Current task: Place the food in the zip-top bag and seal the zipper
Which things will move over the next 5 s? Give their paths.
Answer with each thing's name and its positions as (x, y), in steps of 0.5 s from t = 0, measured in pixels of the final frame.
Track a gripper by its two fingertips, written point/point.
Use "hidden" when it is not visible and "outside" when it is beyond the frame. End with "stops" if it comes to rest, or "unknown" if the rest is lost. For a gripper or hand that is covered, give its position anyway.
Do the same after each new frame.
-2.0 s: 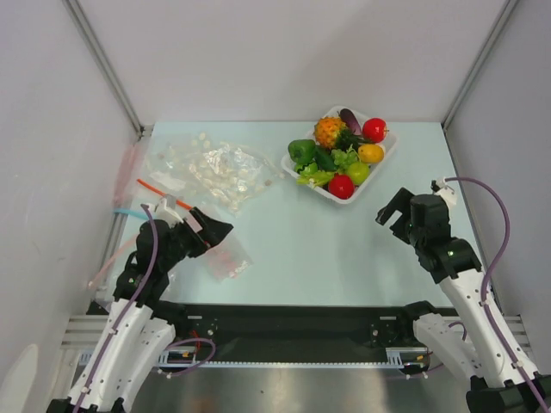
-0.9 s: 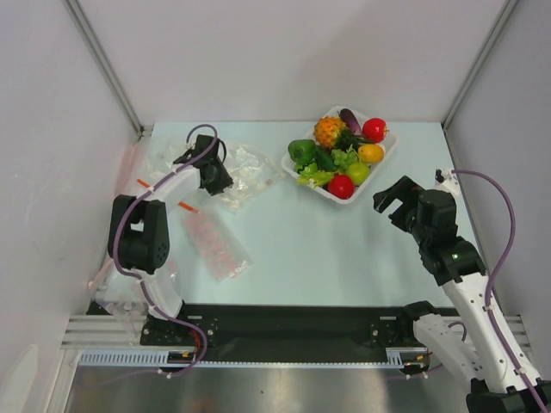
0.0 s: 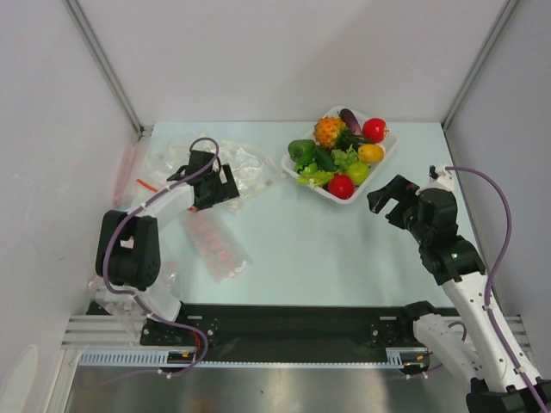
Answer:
clear zip-top bag with white dots: (234, 174) (240, 181) (254, 211) (255, 218) (254, 219) (253, 220) (251, 223) (261, 213) (284, 200) (292, 196) (303, 200)
robot's left gripper: (212, 205)/(237, 196) (230, 197)/(230, 197) (238, 233)/(238, 233) (188, 210)/(219, 204) (253, 194)/(284, 194) (260, 210)/(289, 211) (267, 218)/(267, 218) (275, 204)/(275, 204) (285, 201)/(285, 201) (288, 201)/(288, 201) (273, 185)/(291, 186)
robot's right gripper: (370, 194)/(395, 207) (363, 196)/(389, 204) (350, 202)/(375, 207) (344, 204)/(368, 208) (348, 207)/(374, 209) (352, 207)/(378, 210) (351, 204)/(377, 206) (336, 203)/(356, 204) (315, 201)/(326, 204) (309, 198)/(313, 200) (310, 199)/(310, 199)

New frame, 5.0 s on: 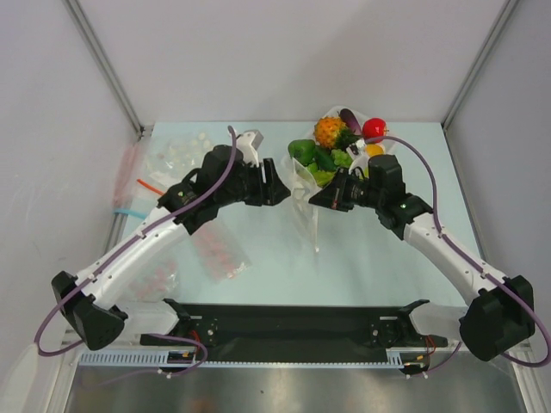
clear zip-top bag with white dots: (303, 200) (305, 198) (303, 198) (300, 198) (282, 194) (269, 196) (265, 196) (263, 193) (267, 193) (274, 193) (277, 194)
robot's left gripper: (273, 192)/(290, 193) (283, 192)/(305, 194) (292, 200)/(292, 201) (267, 192)/(267, 192) (252, 187)/(252, 187) (247, 188)/(247, 188) (250, 187)/(250, 187) (244, 176)/(244, 176) (250, 179)/(250, 179) (256, 179)/(256, 179) (261, 181)/(261, 181)
robot's right gripper: (310, 200)/(310, 200) (312, 196)/(312, 196) (312, 197)/(312, 197) (332, 192)/(332, 192) (304, 191)/(319, 192) (318, 178)/(340, 179) (331, 173)/(355, 177) (327, 177)/(351, 180) (329, 181)/(351, 183) (329, 174)/(349, 174) (330, 177)/(349, 174)

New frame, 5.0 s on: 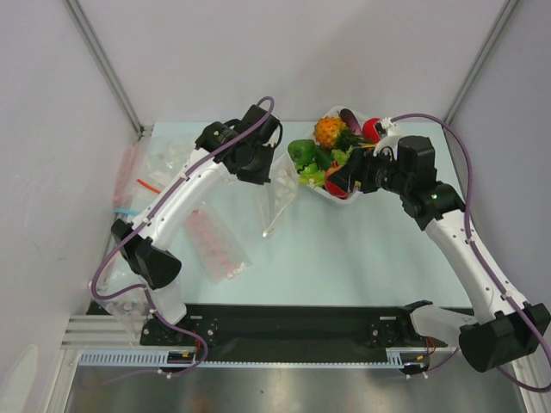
clear zip-top bag with white dots: (277, 194) (284, 194) (288, 194) (288, 196) (284, 203) (288, 199) (263, 185) (262, 192) (270, 192) (272, 191) (275, 193)
red pomegranate: (338, 182) (321, 185) (296, 188) (296, 191) (275, 210) (272, 221) (249, 204) (250, 211) (259, 207) (262, 209) (265, 210)
green grape bunch: (344, 158) (344, 158) (344, 158) (344, 158) hidden hidden (344, 159) (344, 159) (344, 159) (343, 155) (339, 142)
robot's left gripper: (261, 182)/(261, 182) (268, 184)/(268, 184) (274, 183)/(274, 183) (285, 178)/(285, 178) (283, 186)/(283, 186) (271, 183)/(271, 183) (243, 163)/(243, 163) (245, 172)/(245, 172) (252, 169)/(252, 169) (254, 169)/(254, 169) (258, 170)/(258, 170)
robot's right gripper: (330, 177)/(349, 174) (315, 184)/(330, 176) (288, 187)/(303, 180) (289, 189)/(306, 183) (290, 191)/(313, 185) (312, 170)/(334, 168) (339, 150)/(361, 156) (343, 147)/(360, 154) (349, 147)/(350, 147) (348, 137)/(348, 137) (344, 119)/(344, 119)

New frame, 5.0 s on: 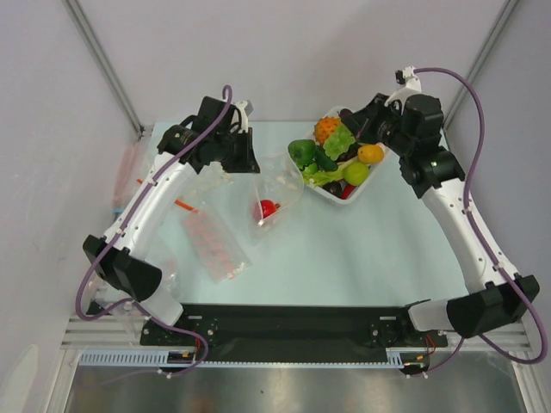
clear zip-top bag with white dots: (275, 193) (281, 197) (288, 204) (270, 196) (280, 198) (272, 199) stops
red pomegranate: (265, 210) (270, 211) (274, 213) (257, 198) (271, 206) (261, 206) stops
green grape bunch: (339, 142) (315, 171) (293, 211) (260, 213) (275, 221) (265, 220) stops
green bell pepper: (301, 151) (301, 151) (301, 151) (301, 151) (301, 151) (301, 151) (301, 151) (301, 151) (300, 150) (302, 148) (313, 125)
robot's left gripper: (258, 170)/(258, 170) (264, 170)/(264, 170) (270, 169)/(270, 169) (267, 168)/(267, 168) (259, 169)/(259, 169) (255, 171)/(255, 171) stops
robot's right gripper: (344, 119)/(344, 119) (314, 134)/(314, 134) (286, 165)/(301, 161) (319, 148)/(344, 150) (331, 151)/(355, 164) (327, 150)/(350, 164) (303, 135)/(325, 151) (299, 133)/(315, 155) (294, 137)/(309, 159) (298, 142)/(311, 158) (309, 126)/(326, 138)

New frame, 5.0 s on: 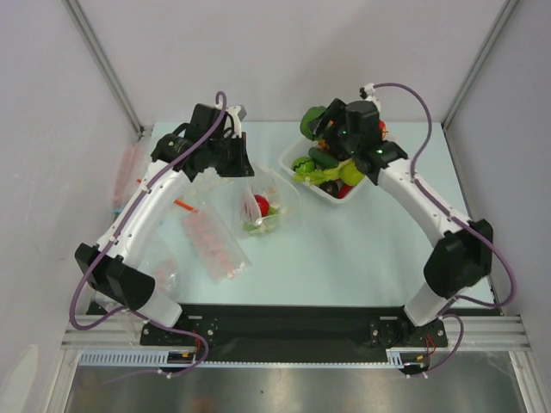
clear zip-top bag with white dots: (269, 200) (270, 200) (279, 201) (287, 201) (287, 203) (291, 205) (293, 202) (283, 201) (257, 199) (268, 212) (270, 212)
red pomegranate: (257, 206) (259, 207) (268, 209) (277, 207) (278, 210) (276, 211) (286, 207) (282, 204) (232, 207) (251, 217) (254, 212)
green grape bunch: (262, 219) (263, 221) (271, 224) (277, 225) (277, 227) (276, 228) (290, 225) (290, 224) (243, 222) (255, 234) (256, 235)
green bell pepper: (314, 123) (306, 160) (301, 183) (299, 200) (295, 210) (293, 212) (291, 210) (279, 217) (235, 219) (247, 228) (249, 226)
robot's left gripper: (253, 173)/(253, 173) (259, 173)/(259, 173) (280, 170)/(280, 170) (291, 174)/(291, 174) (286, 176)/(286, 176) (284, 177)/(284, 177) (270, 182)/(270, 182) (258, 196)/(258, 196) (246, 175)/(246, 175) (263, 182)/(263, 182) (268, 179)/(268, 179)
robot's right gripper: (310, 125)/(327, 136) (305, 169)/(320, 166) (303, 200)/(316, 193) (301, 208)/(317, 202) (312, 201)/(331, 195) (312, 196)/(327, 192) (317, 175)/(317, 175) (300, 161)/(300, 161) (285, 168)/(294, 167) (320, 152)/(345, 158) (355, 153)/(376, 168)

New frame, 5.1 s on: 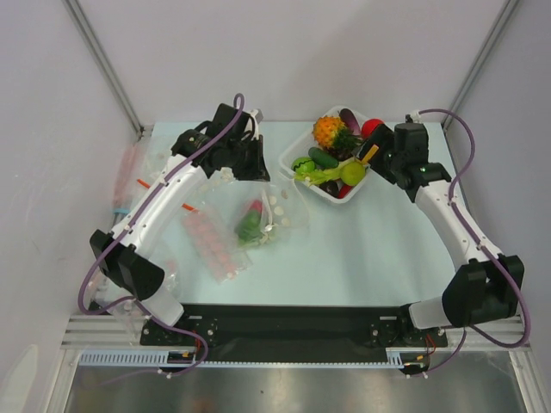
green bell pepper: (249, 226) (251, 225) (251, 224) (251, 224) (252, 221) (253, 219) stops
yellow-orange mango: (368, 153) (368, 154) (367, 154) (367, 154) (366, 153) (369, 145) (364, 154) (359, 162) (353, 162) (337, 163) (323, 164)
robot's right gripper: (355, 151)/(376, 167) (361, 137)/(382, 156) (360, 138)/(379, 159) (363, 142)/(377, 165) (366, 144)/(375, 161) (369, 133)/(382, 148) (359, 143)/(372, 156) (351, 152)/(366, 166) (357, 150)/(370, 163) (359, 142)/(372, 153) (307, 166)/(319, 166)

